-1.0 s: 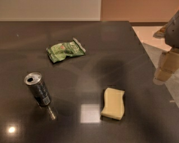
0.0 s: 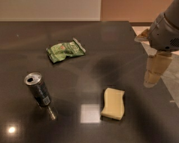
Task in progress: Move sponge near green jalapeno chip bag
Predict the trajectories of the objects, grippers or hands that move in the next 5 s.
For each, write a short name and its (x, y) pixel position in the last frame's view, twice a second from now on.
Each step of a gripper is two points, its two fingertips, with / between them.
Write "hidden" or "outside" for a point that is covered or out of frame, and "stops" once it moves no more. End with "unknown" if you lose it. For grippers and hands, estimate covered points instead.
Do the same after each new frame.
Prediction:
yellow sponge: (113, 104) (113, 104) (113, 104) (113, 104) (113, 104) (112, 103) (110, 99) (105, 91) (95, 77) (87, 66) (81, 58)
robot gripper: (135, 40)/(148, 86) (119, 52)/(141, 98) (108, 66)/(137, 110) (106, 76)/(137, 118) (105, 82)/(134, 120) (104, 87)/(128, 117) (103, 89)/(122, 109) (100, 86)/(114, 98) (92, 73)/(103, 84) (86, 62)/(95, 73) (81, 56)/(88, 65)

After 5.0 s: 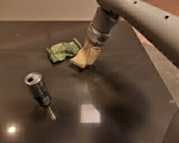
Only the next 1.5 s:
yellow sponge: (81, 58) (79, 54) stops
robot gripper: (81, 56)/(88, 65) (79, 52)/(85, 61) stops

